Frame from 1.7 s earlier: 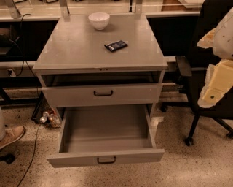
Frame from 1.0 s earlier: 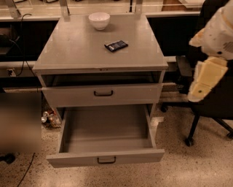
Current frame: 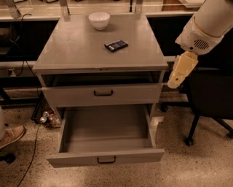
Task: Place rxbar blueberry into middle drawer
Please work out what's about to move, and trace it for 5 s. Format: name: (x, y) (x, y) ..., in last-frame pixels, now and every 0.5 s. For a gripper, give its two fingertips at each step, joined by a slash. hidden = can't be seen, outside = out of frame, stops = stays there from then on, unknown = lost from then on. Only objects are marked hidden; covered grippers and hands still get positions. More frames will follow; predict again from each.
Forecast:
robot gripper with yellow fingers: (172, 87)/(170, 83) (163, 71)/(161, 67) (151, 53)/(150, 50) (142, 50)/(141, 47) (132, 49)/(131, 46) (121, 47)/(121, 43) (110, 45)/(110, 41) (103, 45)/(103, 41) (100, 48)/(100, 44) (98, 51)/(99, 47) (99, 51)/(100, 47)

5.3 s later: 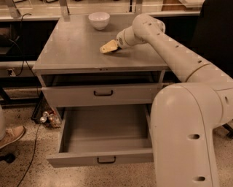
dark blue snack bar: (116, 46) (117, 46) (121, 45) (124, 45) (125, 50) (127, 51) (128, 56) (124, 80) (118, 109) (116, 119) (113, 129)
robot gripper with yellow fingers: (101, 51)/(102, 47) (110, 50)/(110, 45) (115, 48)/(115, 44) (119, 49)/(118, 45) (120, 54)/(119, 49) (121, 55)/(120, 50) (123, 60)/(122, 56) (119, 85)/(117, 80) (113, 114)/(111, 110) (111, 123)/(109, 119) (108, 133)/(107, 129)

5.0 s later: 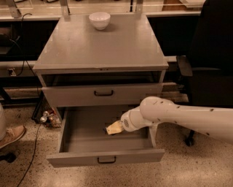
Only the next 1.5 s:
dark blue snack bar: (113, 129) (110, 130) (107, 128) (106, 126)
robot gripper with yellow fingers: (108, 133)/(107, 129) (105, 133)/(104, 129) (102, 131)/(102, 127) (101, 130)/(101, 126)

